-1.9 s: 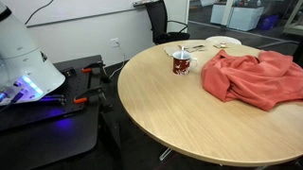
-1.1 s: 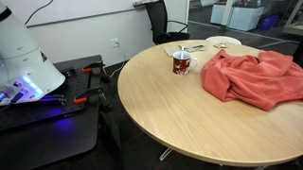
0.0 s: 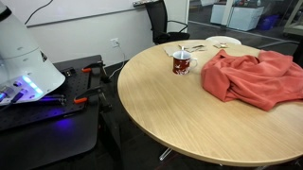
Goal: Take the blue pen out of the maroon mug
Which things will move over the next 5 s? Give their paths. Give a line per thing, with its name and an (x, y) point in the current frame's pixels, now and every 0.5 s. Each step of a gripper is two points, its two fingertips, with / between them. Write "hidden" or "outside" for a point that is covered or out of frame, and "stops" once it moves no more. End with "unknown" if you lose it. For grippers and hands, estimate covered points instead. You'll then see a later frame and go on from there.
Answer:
gripper: outside outside outside outside (173, 9)/(154, 10) (174, 9)/(154, 10) (178, 17)/(159, 18) (183, 30)/(164, 32) (186, 40)/(171, 41) (186, 47)/(176, 47) (186, 52)/(178, 52)

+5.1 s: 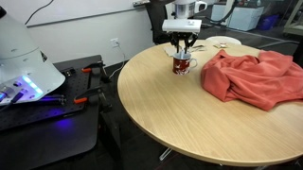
blue pen: (182, 59) (182, 59) (182, 59) (182, 59) (182, 59) (179, 47) (170, 35) (162, 38) (158, 42) (160, 50) (162, 56)
gripper: (186, 52)/(178, 52) (186, 54)/(179, 54) (186, 57)/(180, 56) (184, 59)/(181, 59) (184, 58)/(181, 57) (181, 46)/(179, 46) (171, 29)/(169, 29) (160, 30)/(158, 30) (159, 42)/(157, 42) (162, 50)/(160, 50) (164, 54)/(162, 54)

